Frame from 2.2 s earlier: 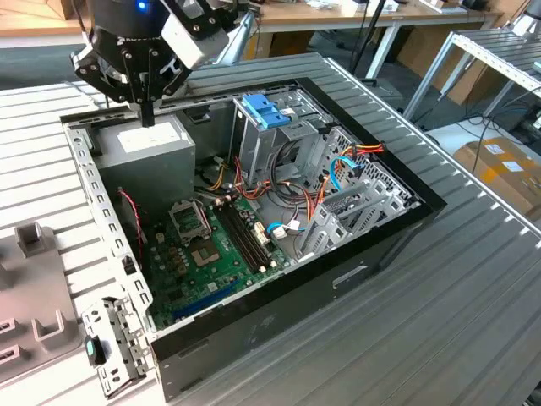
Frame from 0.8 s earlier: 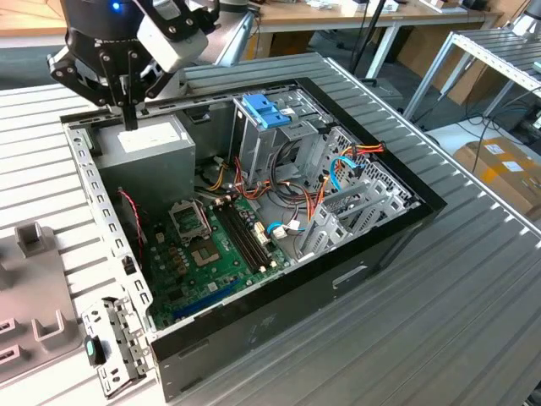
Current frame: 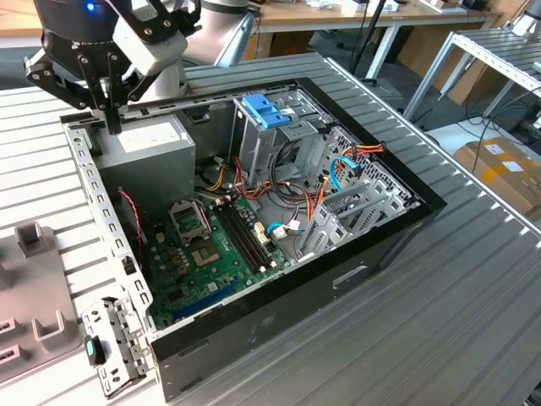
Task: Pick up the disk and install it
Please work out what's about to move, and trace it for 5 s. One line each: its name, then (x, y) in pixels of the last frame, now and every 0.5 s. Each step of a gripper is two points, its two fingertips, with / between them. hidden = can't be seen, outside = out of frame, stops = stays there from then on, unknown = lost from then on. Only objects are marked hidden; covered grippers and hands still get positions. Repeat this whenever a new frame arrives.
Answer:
gripper: (120, 135)/(119, 135) (110, 137)/(109, 137) (101, 139)/(100, 139) (93, 141)/(93, 141) (85, 143)/(85, 143) (81, 144)/(81, 144) (72, 145)/(71, 145) (69, 145)/(69, 145) (68, 142)/(67, 142) (63, 139)/(62, 139) (63, 138)/(62, 139)

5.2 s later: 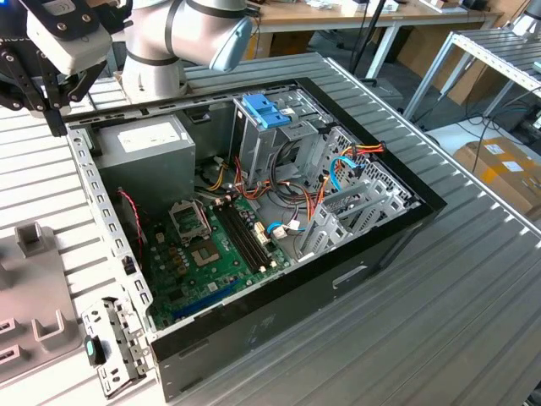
gripper: (62, 138)/(62, 139) (62, 138)/(62, 139) (59, 139)/(59, 139) (54, 140)/(54, 140) (54, 140)/(53, 140) (54, 140)/(53, 140) (51, 141)/(50, 141) (47, 142)/(47, 142) stops

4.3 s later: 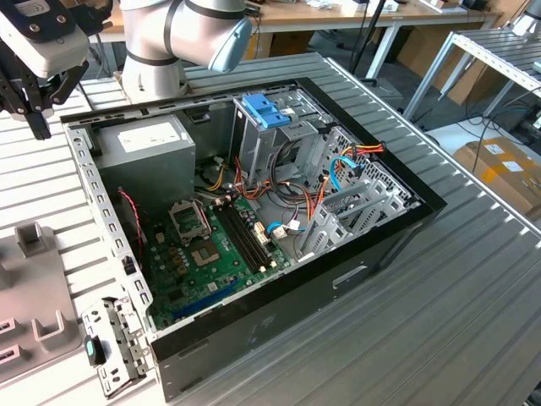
gripper: (46, 142)/(46, 142) (46, 142)/(46, 142) (43, 143)/(43, 143) (43, 143)/(42, 143) (41, 143)/(40, 143) (34, 144)/(33, 144) (27, 145)/(26, 145) (18, 146)/(17, 146) (12, 146)/(11, 147) stops

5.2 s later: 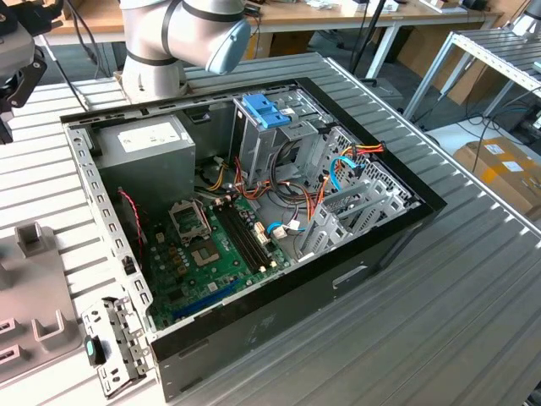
gripper: (9, 147)/(9, 147) (7, 147)/(6, 148) (6, 148)/(5, 148) (6, 148)/(5, 148) (2, 149)/(1, 149) outside outside outside outside stops

